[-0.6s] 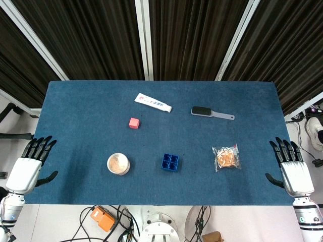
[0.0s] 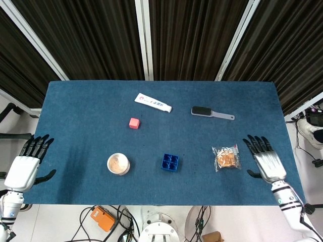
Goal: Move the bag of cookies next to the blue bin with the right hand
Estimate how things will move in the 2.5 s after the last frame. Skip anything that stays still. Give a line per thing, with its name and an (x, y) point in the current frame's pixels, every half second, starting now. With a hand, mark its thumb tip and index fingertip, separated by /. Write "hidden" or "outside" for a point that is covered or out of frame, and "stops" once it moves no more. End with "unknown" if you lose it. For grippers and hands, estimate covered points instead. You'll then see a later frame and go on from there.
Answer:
clear bag of cookies: (226, 158) (223, 155) (204, 144) (169, 141) stops
right robot hand: (248, 170)/(243, 139) (225, 166)/(216, 144) (205, 152)/(198, 131) (172, 148)/(162, 128) (174, 151)/(160, 126) (248, 166)/(247, 135)

